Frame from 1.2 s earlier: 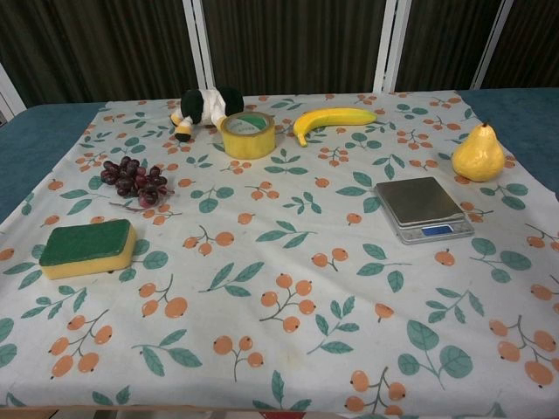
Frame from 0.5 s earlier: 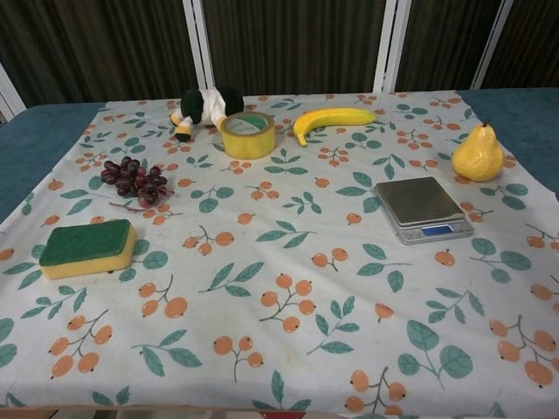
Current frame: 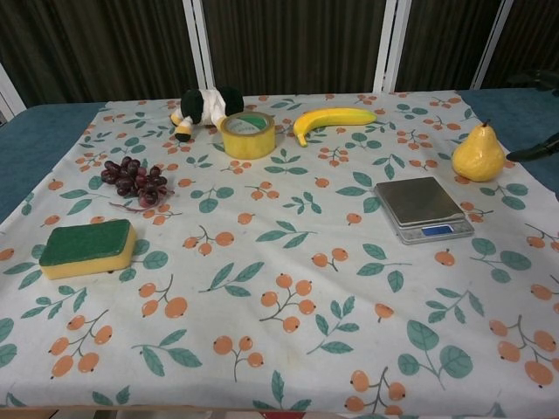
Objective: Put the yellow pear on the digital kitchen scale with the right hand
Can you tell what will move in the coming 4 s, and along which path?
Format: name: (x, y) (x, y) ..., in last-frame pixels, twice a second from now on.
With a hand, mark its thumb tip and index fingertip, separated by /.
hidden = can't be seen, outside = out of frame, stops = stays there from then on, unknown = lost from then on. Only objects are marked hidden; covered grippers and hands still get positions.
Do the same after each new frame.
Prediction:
yellow pear: (479, 155) (479, 155) (478, 155) (474, 148) (444, 153) (430, 174) (434, 183) stops
five-fingered robot hand: (507, 157)/(508, 79) (479, 161)/(487, 94) (471, 176)/(481, 126) (464, 170)/(477, 122) (437, 178)/(446, 122) (427, 201)/(429, 140) (437, 211)/(425, 143) (469, 203)/(450, 116) outside

